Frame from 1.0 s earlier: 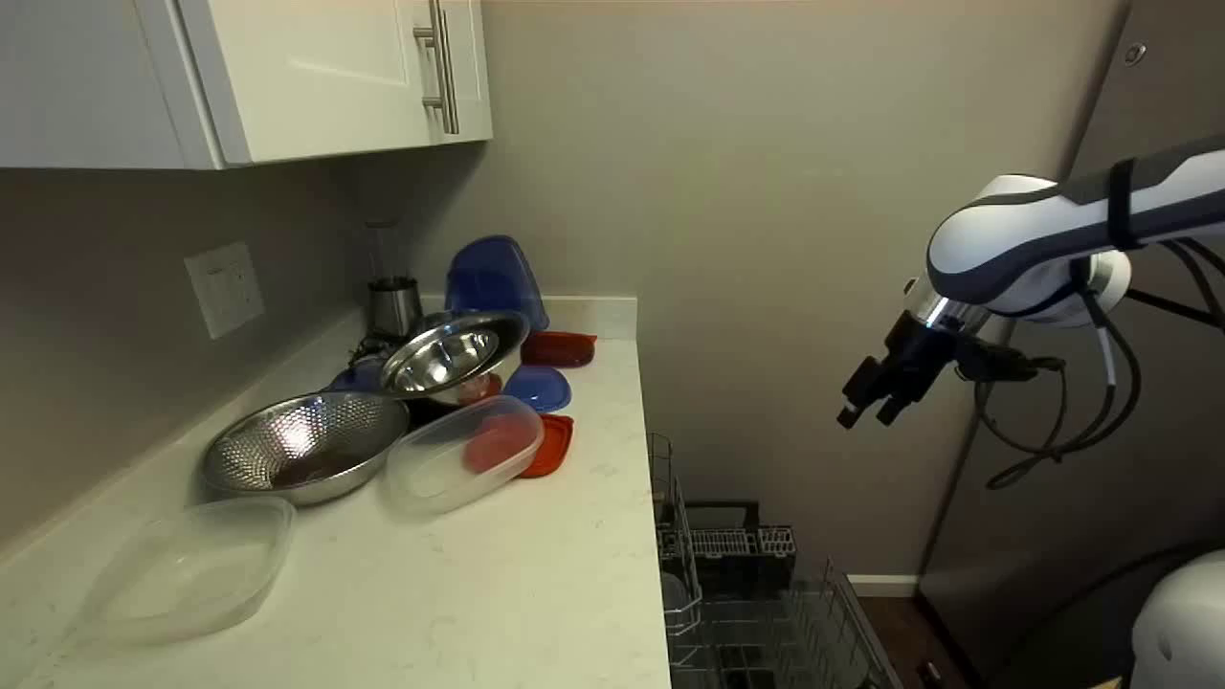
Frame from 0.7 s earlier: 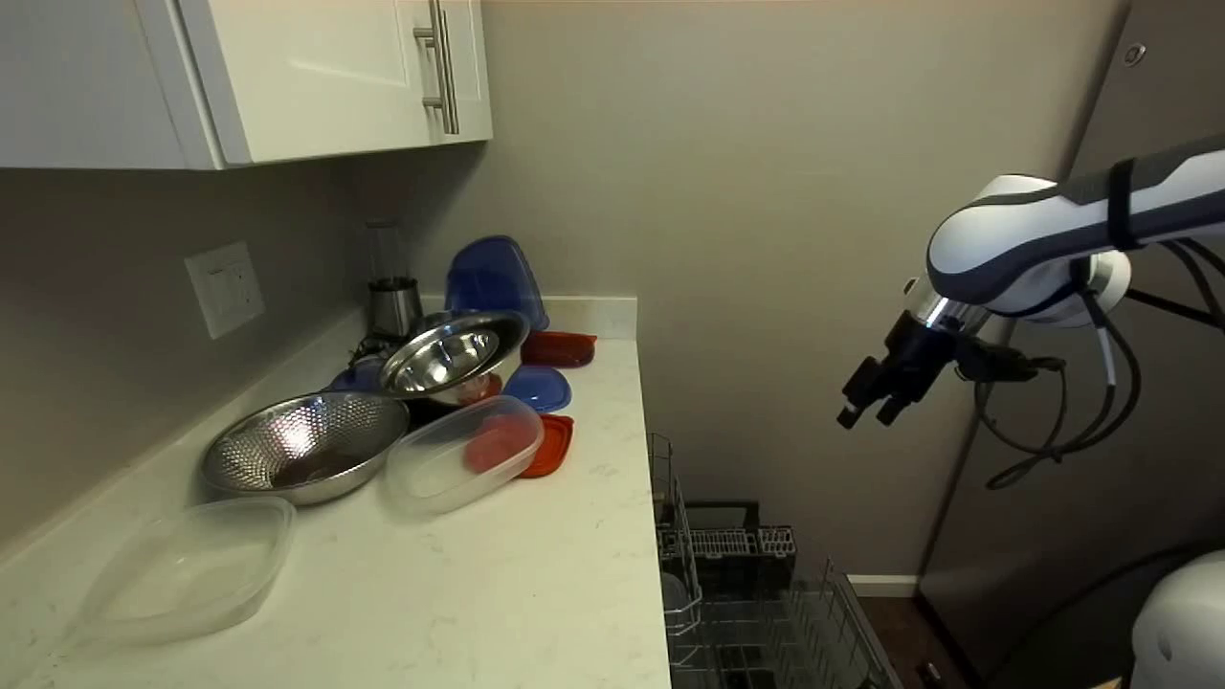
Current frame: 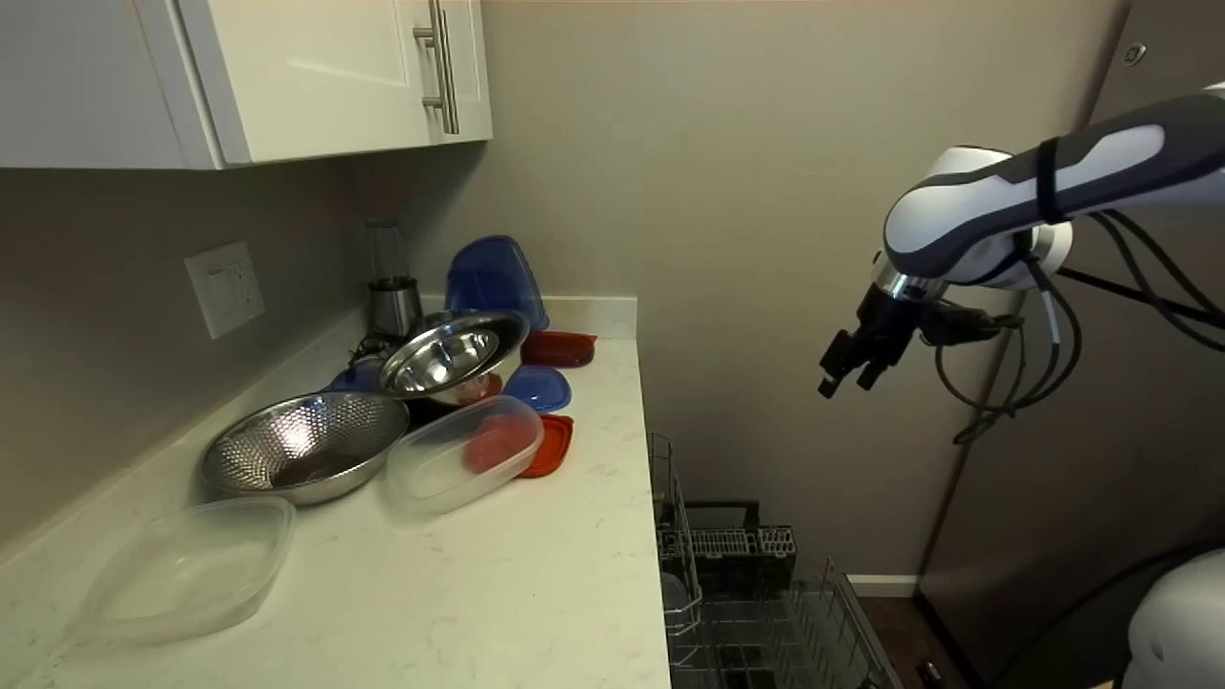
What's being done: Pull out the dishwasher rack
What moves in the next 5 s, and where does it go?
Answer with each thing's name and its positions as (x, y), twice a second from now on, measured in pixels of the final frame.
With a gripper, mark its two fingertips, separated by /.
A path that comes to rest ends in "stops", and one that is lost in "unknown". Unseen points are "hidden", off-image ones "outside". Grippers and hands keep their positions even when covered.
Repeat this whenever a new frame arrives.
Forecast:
wire dishwasher rack with dishes: (597, 555) (597, 555) (597, 555) (597, 555) (597, 555) (597, 555) (597, 555) (597, 555) (597, 555) (609, 556) (626, 557)
gripper: (862, 388)/(826, 395) (820, 378)/(783, 386) (792, 419)/(752, 424) (761, 448)/(723, 450) (757, 451)/(719, 454) (752, 455)/(714, 458) (726, 479)/(687, 478) (714, 494)/(676, 492) (711, 501)/(674, 498) (726, 498)/(688, 495) (743, 512)/(705, 509)

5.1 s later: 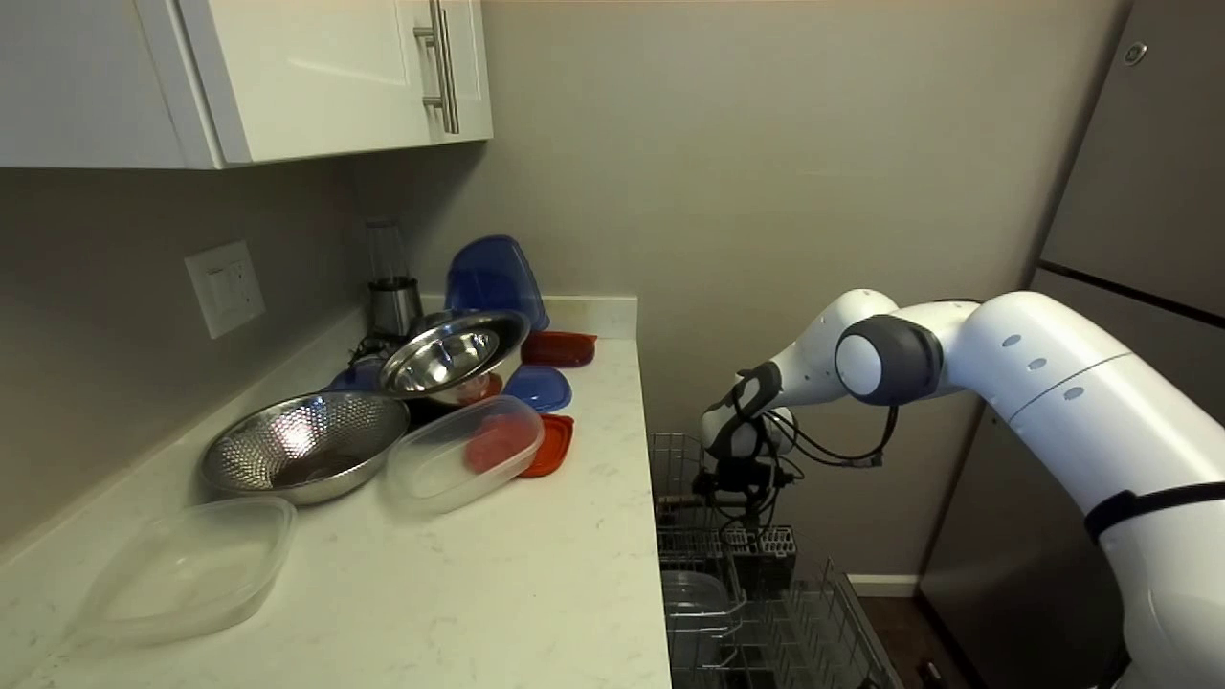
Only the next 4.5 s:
wire dishwasher rack with dishes: (628, 557) (659, 557) (690, 558) (718, 559) (743, 559) (755, 559) stops
gripper: (747, 513)/(709, 509) (778, 507)/(740, 503) (802, 508)/(763, 504) (839, 510)/(799, 506) (864, 511)/(823, 506) (869, 513)/(827, 507) (876, 513)/(834, 506) (832, 478)/(793, 473) (808, 428)/(768, 428) (807, 412)/(767, 414)

